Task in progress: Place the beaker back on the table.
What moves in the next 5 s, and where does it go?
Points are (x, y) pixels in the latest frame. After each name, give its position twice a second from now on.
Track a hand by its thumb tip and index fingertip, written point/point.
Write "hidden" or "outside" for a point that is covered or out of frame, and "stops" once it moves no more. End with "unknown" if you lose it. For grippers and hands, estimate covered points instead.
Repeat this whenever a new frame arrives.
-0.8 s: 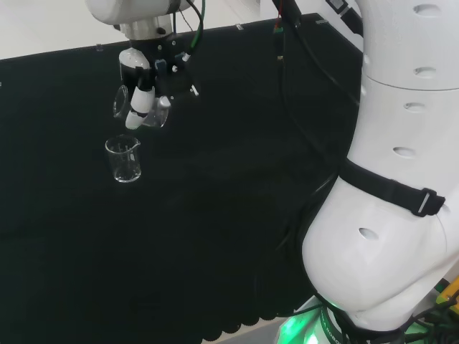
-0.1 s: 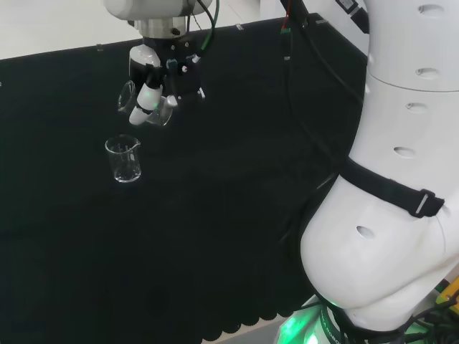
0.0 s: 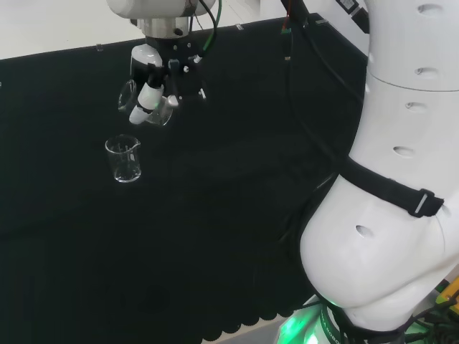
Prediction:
clear glass beaker: (146, 104) (147, 106) (152, 109) (158, 115) (160, 118) (161, 123) (161, 127) (161, 128) (161, 131) (162, 133) (163, 134)
five-fingered robot hand: (133, 120)/(135, 93) (135, 119)/(136, 94) (141, 121)/(141, 96) (148, 125)/(147, 100) (150, 128)/(149, 104) (152, 130)/(151, 107) (151, 134)/(151, 111) (152, 134)/(153, 112) (152, 138)/(152, 115) (153, 139)/(154, 117) (153, 141)/(156, 119)

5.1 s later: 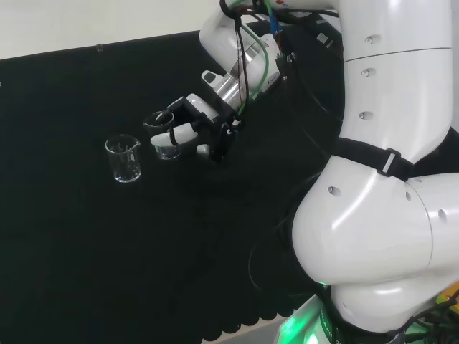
clear glass beaker: (164, 135) (164, 138) (164, 140) (161, 142) (163, 142) (166, 142) (169, 142) stops
five-fingered robot hand: (153, 141)/(156, 120) (153, 145)/(156, 122) (153, 148)/(156, 125) (151, 150)/(154, 127) (153, 152)/(156, 126) (157, 153)/(159, 123) (160, 153)/(161, 121) (161, 151)/(159, 118) (162, 148)/(158, 116) (169, 140)/(165, 106) (177, 130)/(175, 95)

